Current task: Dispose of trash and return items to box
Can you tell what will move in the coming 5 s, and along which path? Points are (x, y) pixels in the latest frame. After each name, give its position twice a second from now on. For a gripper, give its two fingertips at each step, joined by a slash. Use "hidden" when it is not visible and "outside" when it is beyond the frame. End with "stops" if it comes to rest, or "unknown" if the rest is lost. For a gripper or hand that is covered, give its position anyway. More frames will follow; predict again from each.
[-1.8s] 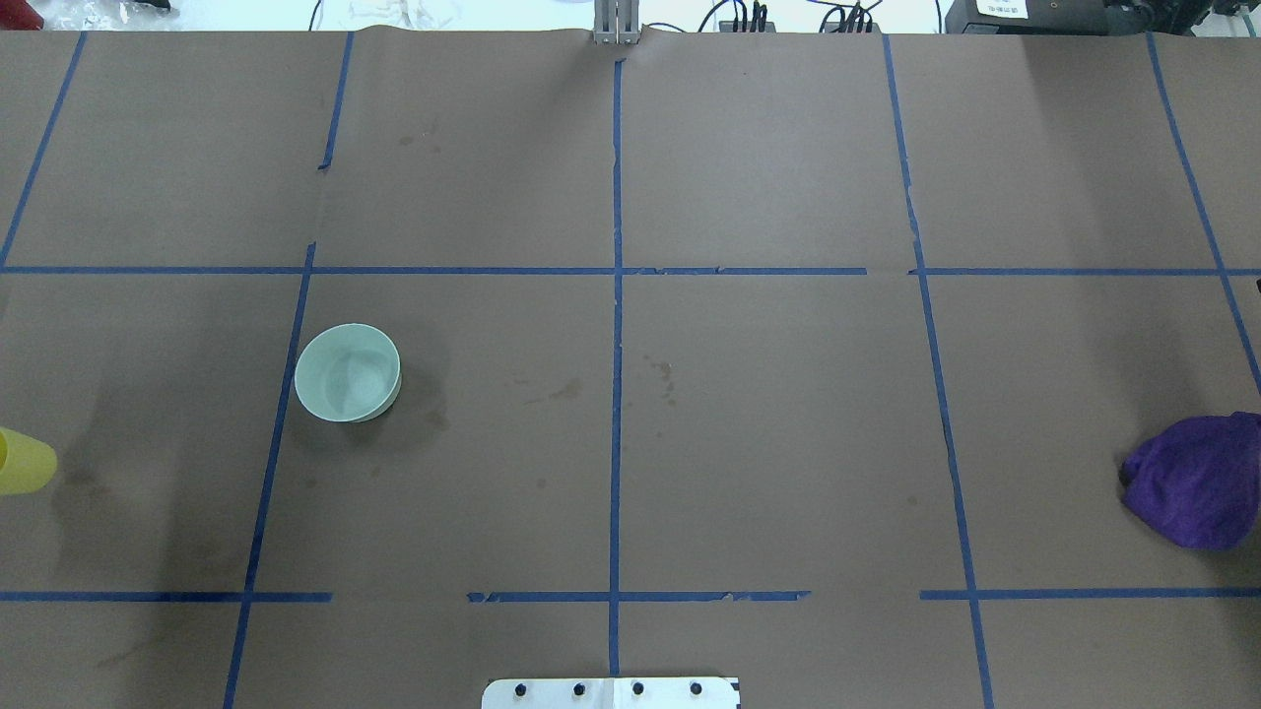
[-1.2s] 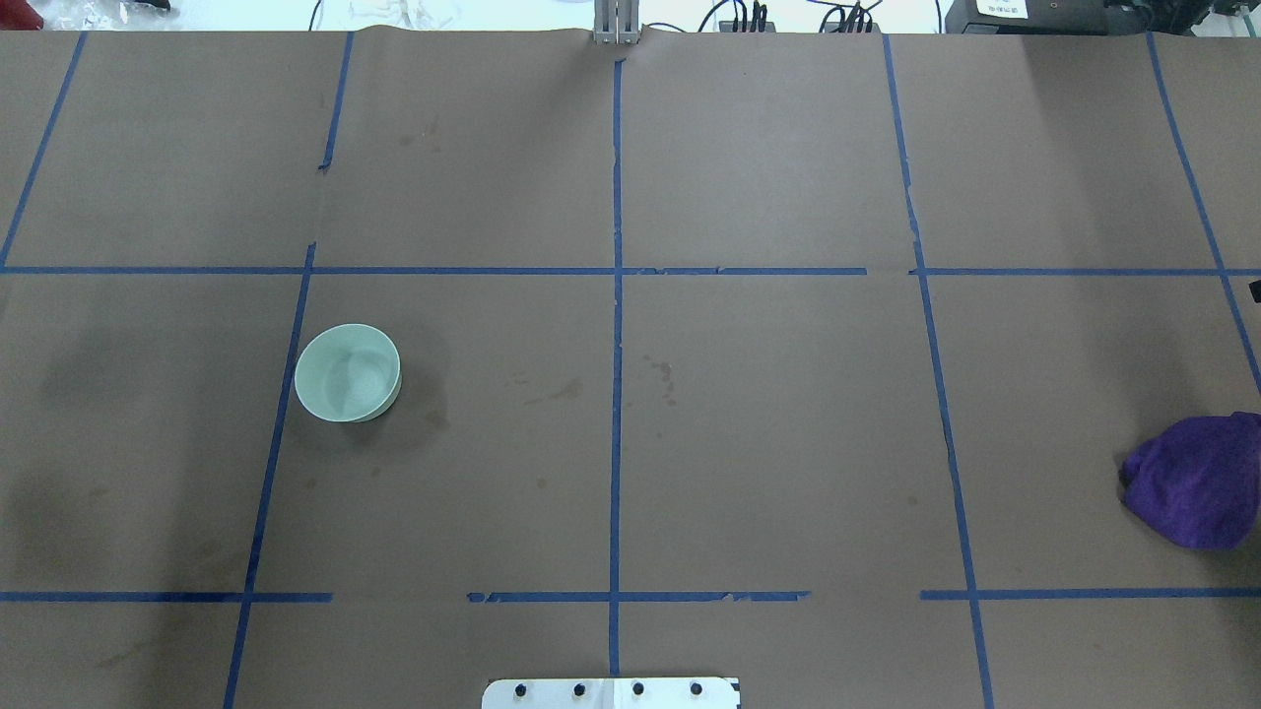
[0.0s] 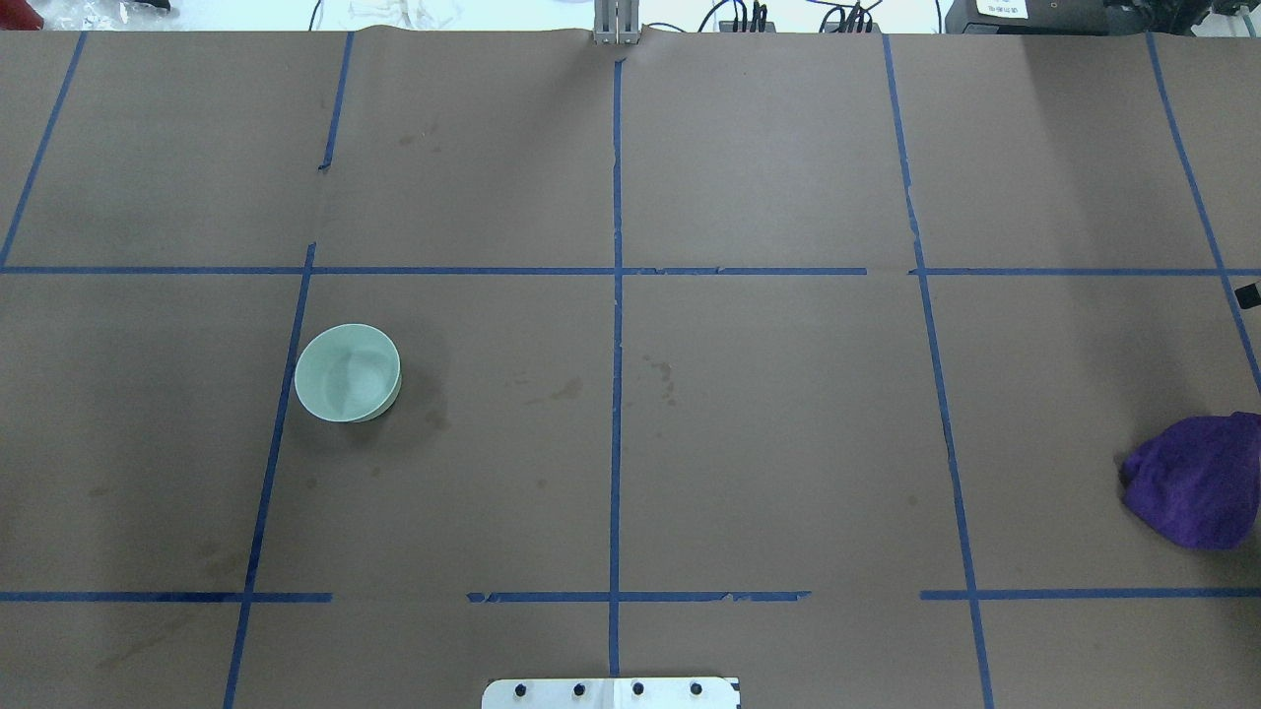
purple cloth: (1196, 481) (1196, 481) (1196, 481) (1196, 481) (1196, 481) (1196, 481) (1196, 481) (1196, 481) (1197, 477) (1211, 434) (1226, 391)
right gripper: (1239, 299)/(1259, 303) (1236, 303)/(1259, 305) (1232, 303)/(1259, 305) (1213, 305)/(1259, 303) (1160, 325)/(1230, 321) (1177, 386)/(1248, 386) (1229, 433)/(1259, 437) (1214, 429)/(1259, 429) (1222, 435)/(1239, 435) outside outside

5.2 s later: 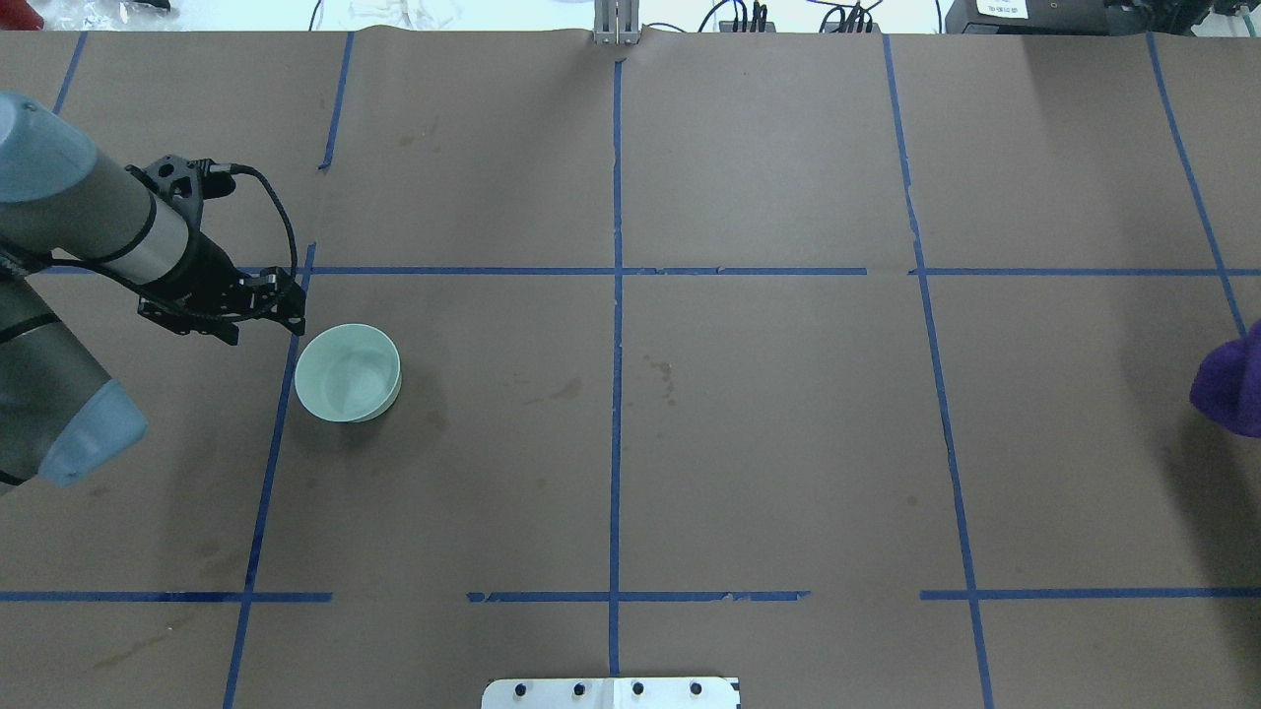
pale green bowl: (349, 372) (349, 372) (349, 372) (355, 368) (327, 307) (187, 209) hidden hidden hidden hidden hidden
left gripper: (299, 331)/(234, 341) (321, 368)/(258, 376) (328, 388)/(279, 394) (320, 383)/(308, 386) (286, 316)/(275, 319) (139, 215)/(128, 220) outside outside outside outside outside

